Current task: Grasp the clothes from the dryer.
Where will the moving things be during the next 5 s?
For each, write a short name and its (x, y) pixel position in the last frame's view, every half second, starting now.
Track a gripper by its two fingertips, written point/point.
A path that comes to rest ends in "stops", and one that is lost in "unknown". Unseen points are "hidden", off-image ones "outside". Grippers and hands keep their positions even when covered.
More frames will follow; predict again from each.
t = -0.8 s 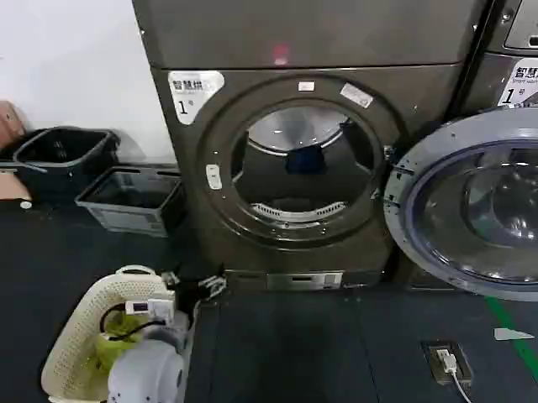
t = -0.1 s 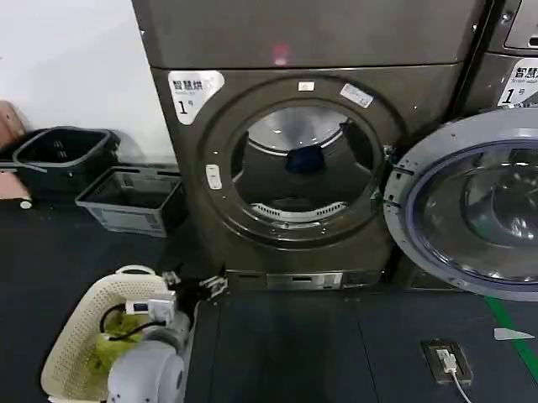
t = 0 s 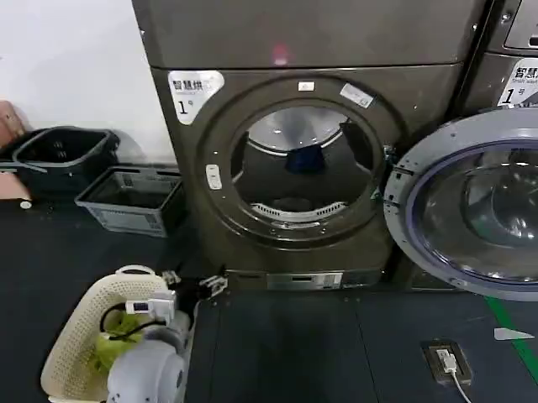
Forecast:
dark gray garment: (293, 207) (280, 207) (268, 207) (255, 207) (240, 208) (227, 209) (221, 210) (220, 220) (219, 229) (218, 242) (216, 257)

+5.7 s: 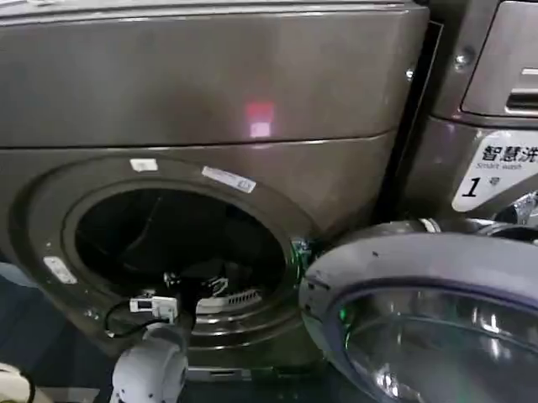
dark gray garment: (214, 279) (211, 289) (210, 293) (210, 293) (210, 293) (210, 293) (212, 292) (223, 286) (234, 280) (236, 263) (230, 255)
black two-finger gripper: (182, 259)/(224, 264) (182, 254)/(224, 261) (199, 240)/(233, 264) (198, 240)/(210, 272) (200, 254)/(192, 286) (195, 269)/(184, 296) (198, 279)/(192, 296) (213, 276)/(211, 288) (227, 273)/(229, 280) (229, 245)/(233, 249) (220, 236)/(225, 238)

